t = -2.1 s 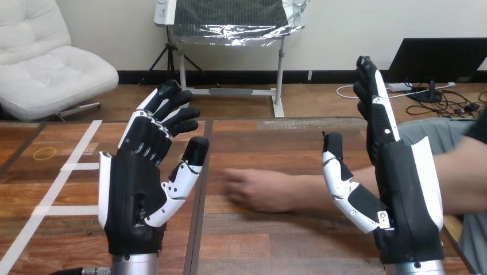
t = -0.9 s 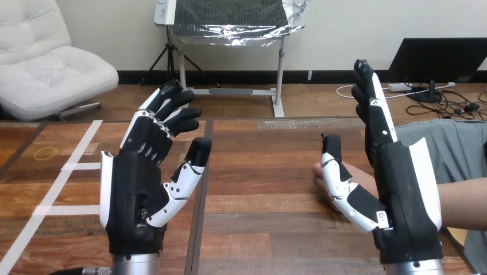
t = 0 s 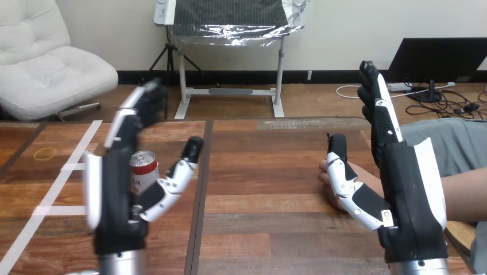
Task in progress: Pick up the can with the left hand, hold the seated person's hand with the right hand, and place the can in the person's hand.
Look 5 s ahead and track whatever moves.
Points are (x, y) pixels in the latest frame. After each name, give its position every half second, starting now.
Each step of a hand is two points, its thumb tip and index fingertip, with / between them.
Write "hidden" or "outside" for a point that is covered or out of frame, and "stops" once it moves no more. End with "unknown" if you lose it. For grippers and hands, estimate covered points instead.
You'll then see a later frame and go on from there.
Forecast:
left robot hand: (197, 138)/(158, 81) (167, 131)/(104, 73) (162, 133)/(97, 65) (158, 152)/(113, 82) (154, 170)/(129, 98) (151, 175)/(142, 103) (150, 163)/(151, 94) (155, 159)/(160, 92) (156, 162)/(162, 98) (153, 166)/(161, 105) (149, 171)/(156, 112)
right robot hand: (336, 135)/(366, 62) (336, 135)/(365, 62) (335, 136)/(364, 65) (335, 134)/(364, 62) (336, 132)/(365, 60) (340, 129)/(363, 58) (348, 125)/(364, 57) (349, 123)/(357, 62) (351, 122)/(351, 66) (353, 120)/(349, 69) (352, 121)/(344, 73)

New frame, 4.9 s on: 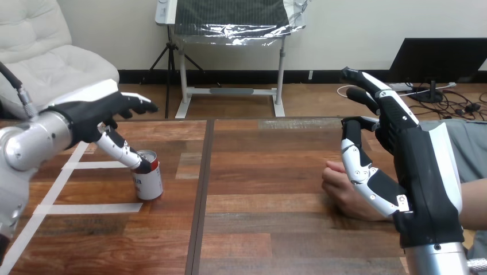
left robot hand: (149, 169)/(157, 109) (148, 179)/(154, 120) (148, 184)/(151, 125) (154, 179)/(153, 118) (163, 183)/(160, 121) (170, 188)/(165, 125) (173, 192)/(168, 133) (173, 194)/(169, 139) (172, 195)/(168, 145) (166, 196)/(164, 149) (160, 195)/(159, 153)
right robot hand: (352, 121)/(344, 72) (355, 120)/(344, 76) (357, 121)/(342, 78) (355, 120)/(339, 80) (354, 120)/(336, 82) (354, 119)/(333, 84) (354, 119)/(332, 87) (355, 119)/(331, 89) (355, 119)/(330, 91) stops

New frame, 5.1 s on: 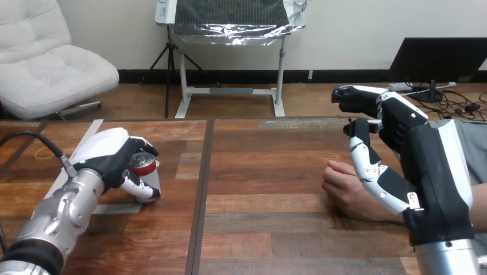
red and white can: (145, 177) (143, 179) (142, 181) (142, 183) (142, 185) (142, 187) (142, 188) (142, 188) (143, 187) stops
left robot hand: (159, 195)/(157, 154) (158, 195)/(155, 157) (157, 194)/(153, 160) (157, 193)/(152, 162) (159, 192)/(153, 163) (160, 191)/(153, 164) (162, 190)/(153, 164) (163, 189)/(154, 163) (164, 188)/(155, 163) stops
right robot hand: (359, 119)/(333, 94) (359, 119)/(332, 96) (358, 119)/(330, 98) (357, 119)/(329, 100) stops

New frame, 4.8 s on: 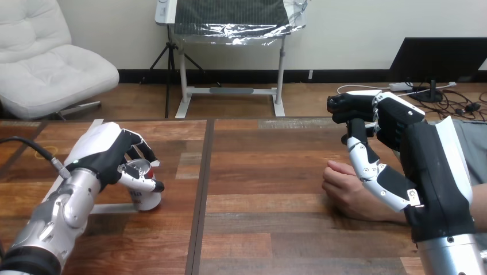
red and white can: (143, 185) (149, 183) (157, 172) (166, 165) (174, 158) (184, 150) (196, 141) (215, 131) (232, 124) (239, 123) (242, 124)
left robot hand: (163, 187)/(154, 161) (169, 186)/(161, 158) (177, 177)/(169, 147) (186, 171)/(179, 140) (195, 164)/(188, 133) (205, 157)/(198, 125) (217, 149)/(211, 115) (237, 141)/(231, 104) (255, 134)/(249, 97) (263, 133)/(256, 97) (266, 135)/(260, 98)
right robot hand: (355, 119)/(329, 103) (355, 119)/(329, 103) (355, 119)/(329, 103) (357, 118)/(334, 96) (358, 118)/(339, 89) (354, 130)/(346, 90) (350, 161)/(359, 103) (370, 186)/(377, 114) (393, 196)/(394, 128) (406, 214)/(402, 147) (419, 225)/(406, 163)

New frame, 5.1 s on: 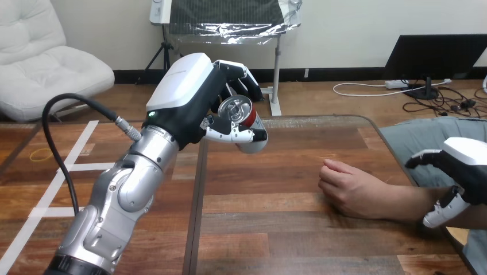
red and white can: (243, 125) (243, 124) (245, 124) (247, 125) (250, 126) (252, 126) stops
left robot hand: (266, 135)/(261, 99) (268, 134)/(263, 98) (268, 135)/(263, 99) (271, 135)/(266, 99) (274, 136)/(269, 100) (276, 136)/(271, 101) stops
right robot hand: (422, 227)/(407, 166) (430, 229)/(411, 172) (435, 231)/(413, 178) (438, 235)/(415, 184) (439, 240)/(417, 187) (439, 244)/(420, 188) (438, 246)/(422, 189) (436, 246)/(421, 189) (434, 244)/(420, 189) (431, 240)/(419, 188) (429, 237)/(419, 188)

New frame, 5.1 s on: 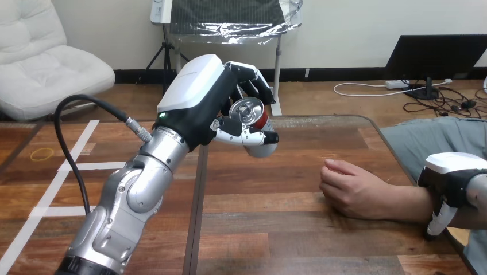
red and white can: (253, 127) (254, 128) (260, 128) (281, 125) (297, 125) (308, 126) (311, 129) (311, 130) (309, 130) (307, 131) (305, 131)
left robot hand: (278, 137)/(272, 102) (279, 138)/(274, 103) (285, 138)/(280, 103) (306, 135)/(301, 99) (322, 135)/(317, 99) (333, 137)/(329, 101) (338, 142)/(334, 106) (337, 143)/(333, 107) (335, 144)/(331, 108) (332, 145)/(328, 109) (331, 145)/(326, 110)
right robot hand: (428, 236)/(419, 188) (427, 235)/(418, 187) (424, 232)/(416, 184) (419, 225)/(412, 178) (417, 218)/(408, 168) (414, 211)/(404, 158) (409, 204)/(398, 150) (406, 201)/(393, 146) (403, 200)/(389, 145) (400, 200)/(386, 145) (399, 201)/(384, 144)
person's hand: (326, 160)/(322, 174) (326, 159)/(320, 174) (327, 156)/(314, 173) (332, 147)/(296, 177) (346, 135)/(294, 167) (359, 123)/(294, 158) (366, 113)/(295, 150) (342, 118)/(291, 147) (333, 119)/(289, 147) (329, 120)/(287, 147) (326, 121)/(285, 147)

